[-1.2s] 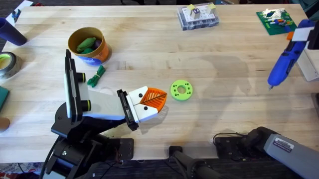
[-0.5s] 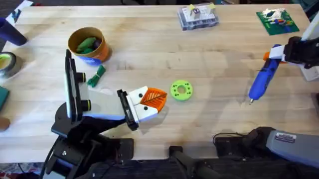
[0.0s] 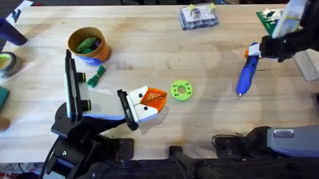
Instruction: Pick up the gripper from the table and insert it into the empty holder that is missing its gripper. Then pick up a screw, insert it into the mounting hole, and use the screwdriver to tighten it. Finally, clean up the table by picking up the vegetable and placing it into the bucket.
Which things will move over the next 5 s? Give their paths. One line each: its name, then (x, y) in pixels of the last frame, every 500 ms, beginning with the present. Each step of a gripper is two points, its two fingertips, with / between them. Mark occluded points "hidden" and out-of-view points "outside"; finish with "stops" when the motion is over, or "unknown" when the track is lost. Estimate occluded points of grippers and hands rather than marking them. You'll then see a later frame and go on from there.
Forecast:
blue electric screwdriver: (248, 69) (241, 68) (241, 68) (241, 68) (241, 68) (242, 68) (255, 55) (268, 31) (252, 24) (196, 42) (159, 40)
robot's right gripper: (250, 55)/(251, 56) (240, 55)/(261, 57) (239, 54)/(260, 57) (234, 57)/(254, 61) (231, 58)/(251, 64) (241, 62)/(241, 62) (249, 54)/(249, 54) outside outside (189, 24)/(189, 24) (136, 32)/(136, 32)

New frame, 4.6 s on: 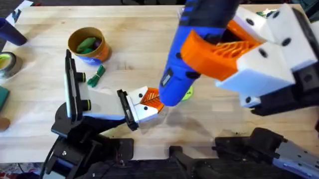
blue electric screwdriver: (191, 43) (151, 39) (135, 39) (131, 40) (129, 41) (127, 46) (127, 48) (127, 49) (127, 49) (139, 38) (170, 20)
robot's right gripper: (182, 29)/(182, 29) (132, 35)/(132, 35) (123, 38)/(123, 38) (121, 41)/(121, 41) (119, 43)/(119, 43) (117, 46)/(117, 46) (117, 50)/(117, 50) (118, 50)/(118, 50) (118, 50)/(118, 50) (119, 38)/(119, 38) (150, 16)/(150, 16)

